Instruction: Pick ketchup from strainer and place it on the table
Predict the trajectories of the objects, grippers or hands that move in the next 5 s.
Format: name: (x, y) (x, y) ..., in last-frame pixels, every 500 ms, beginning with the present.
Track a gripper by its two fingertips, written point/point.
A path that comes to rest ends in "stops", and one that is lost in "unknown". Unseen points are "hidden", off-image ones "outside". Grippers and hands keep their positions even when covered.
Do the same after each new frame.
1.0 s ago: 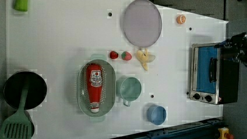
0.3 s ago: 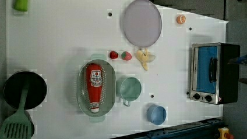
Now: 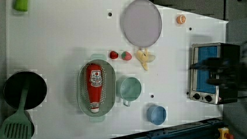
red ketchup bottle: (94, 87) (94, 87) (94, 87) (94, 87) (94, 87) (97, 86) (98, 85) (110, 82) (133, 71) (169, 53) (188, 49)
black robot gripper: (189, 68)/(206, 81) (144, 87)/(148, 85) (113, 92)/(118, 94) (102, 90)/(111, 92) (91, 89)/(104, 90) (90, 86)/(103, 86) (91, 83)/(104, 84) (101, 79)/(115, 81) (125, 68)/(138, 70) (161, 50)/(174, 51) (180, 46)/(193, 47)

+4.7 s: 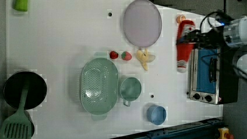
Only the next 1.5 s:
red ketchup bottle: (185, 45) (190, 52) (181, 60) (163, 67)
black robot gripper: (177, 41)/(190, 43) (183, 49)/(195, 51) (174, 58)/(186, 59) (157, 65)/(168, 66)

